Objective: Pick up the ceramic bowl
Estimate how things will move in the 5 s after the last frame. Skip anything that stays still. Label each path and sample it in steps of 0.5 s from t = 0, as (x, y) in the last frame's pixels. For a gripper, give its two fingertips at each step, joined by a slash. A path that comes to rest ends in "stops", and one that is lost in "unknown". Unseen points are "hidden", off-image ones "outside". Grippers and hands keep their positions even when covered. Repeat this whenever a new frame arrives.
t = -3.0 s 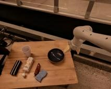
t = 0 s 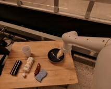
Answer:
black ceramic bowl: (56, 56) (55, 55) (55, 55) (55, 55) (54, 55) (54, 55) (54, 55) (54, 55) (52, 59) (51, 57) (50, 55)
robot's right gripper: (58, 57)/(69, 56) (57, 58)/(68, 57) (56, 59)/(67, 57) (55, 60)/(66, 58) (56, 60)/(64, 59) (56, 59)/(67, 58) (57, 59)/(67, 59) (59, 59)/(63, 59) (60, 58)/(61, 58) (59, 55)/(59, 55) (58, 52)/(58, 52)

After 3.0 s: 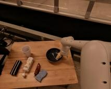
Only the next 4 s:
black ceramic bowl: (54, 55) (54, 55) (52, 59) (51, 57) (50, 55) (49, 53) (48, 52) (48, 51) (47, 51)
robot's right gripper: (57, 59)/(67, 59) (59, 59)/(63, 59) (60, 58)/(61, 58) (59, 55)/(59, 55) (58, 52)/(58, 52) (56, 50)/(57, 50) (56, 49)/(56, 49) (55, 48)/(56, 48) (55, 48)/(56, 48)

